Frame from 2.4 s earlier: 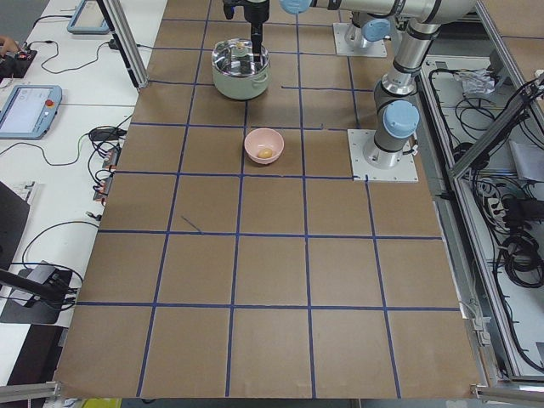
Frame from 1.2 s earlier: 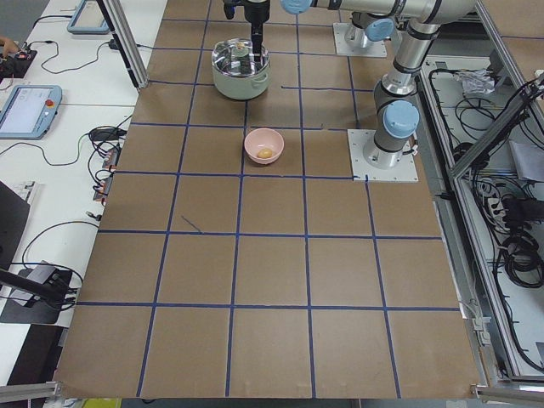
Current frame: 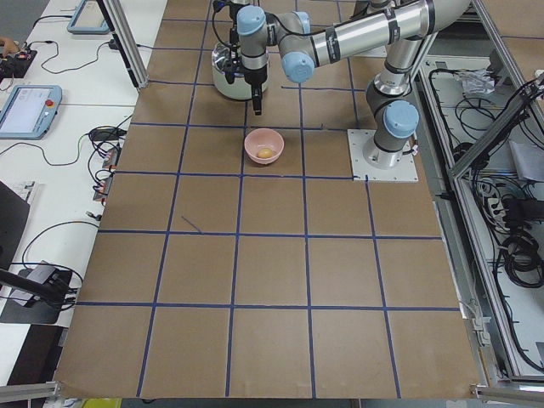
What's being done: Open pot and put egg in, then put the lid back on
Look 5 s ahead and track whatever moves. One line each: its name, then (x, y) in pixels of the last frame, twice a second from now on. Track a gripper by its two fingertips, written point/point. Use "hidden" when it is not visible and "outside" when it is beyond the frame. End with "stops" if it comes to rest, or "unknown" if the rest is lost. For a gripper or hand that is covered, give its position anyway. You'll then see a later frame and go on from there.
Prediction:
glass pot lid: (240, 56) (242, 47) (246, 36) (255, 22) (265, 8) (268, 1) stops
robot's left gripper: (259, 113)/(258, 96) (262, 142)/(262, 125) (266, 154)/(265, 137) (268, 156)/(267, 139) (268, 156)/(267, 139) (269, 156)/(267, 139) (269, 156)/(267, 139) (269, 154)/(268, 142) stops
robot's right gripper: (234, 51)/(240, 41) (238, 52)/(241, 46) (245, 24)/(248, 18) outside outside stops

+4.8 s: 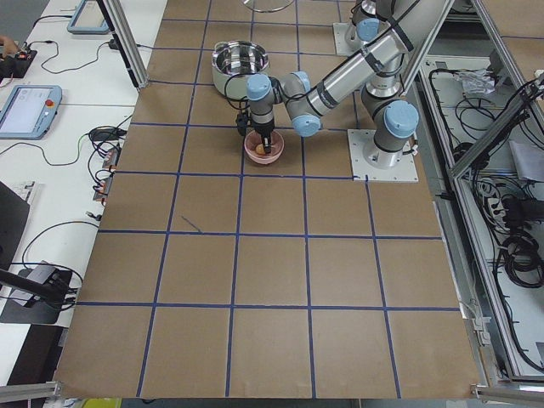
brown egg: (263, 149) (263, 149) (263, 150) (263, 150) (263, 150) (263, 149) (263, 144) (261, 136) (255, 104) (249, 91) (242, 78)
robot's left gripper: (269, 152)/(268, 144) (267, 152)/(266, 144) (266, 153)/(265, 143) (264, 154)/(264, 143) (264, 154)/(263, 143) (263, 153)/(263, 145) (262, 153)/(262, 145) (261, 141)/(261, 133) (255, 107)/(255, 99) (243, 65)/(242, 58) (236, 61)/(236, 54)

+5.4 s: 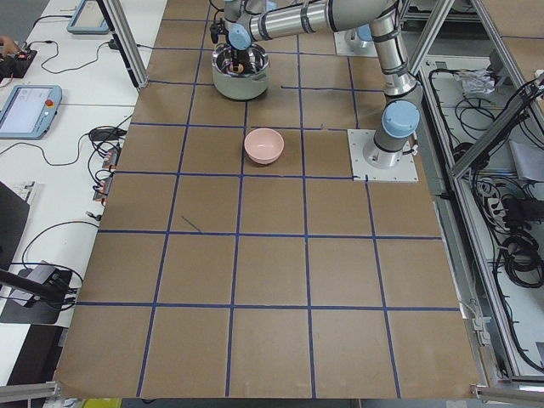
glass pot lid: hidden hidden hidden hidden (247, 40) (243, 49) (238, 58) stops
robot's left gripper: (236, 71)/(236, 64) (238, 75)/(238, 68) (238, 71)/(238, 58) (247, 51)/(248, 36) (263, 54)/(263, 38) (265, 64)/(266, 46) stops
robot's right gripper: outside outside outside outside (248, 30)/(250, 24) (239, 49)/(241, 43) stops

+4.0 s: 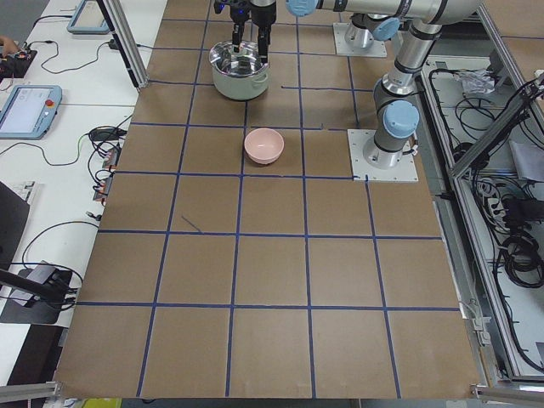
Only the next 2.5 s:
robot's right gripper: (236, 52)/(238, 46) (236, 52)/(238, 46) (236, 52)/(238, 45) (234, 49)/(238, 38) (234, 21)/(239, 11) outside

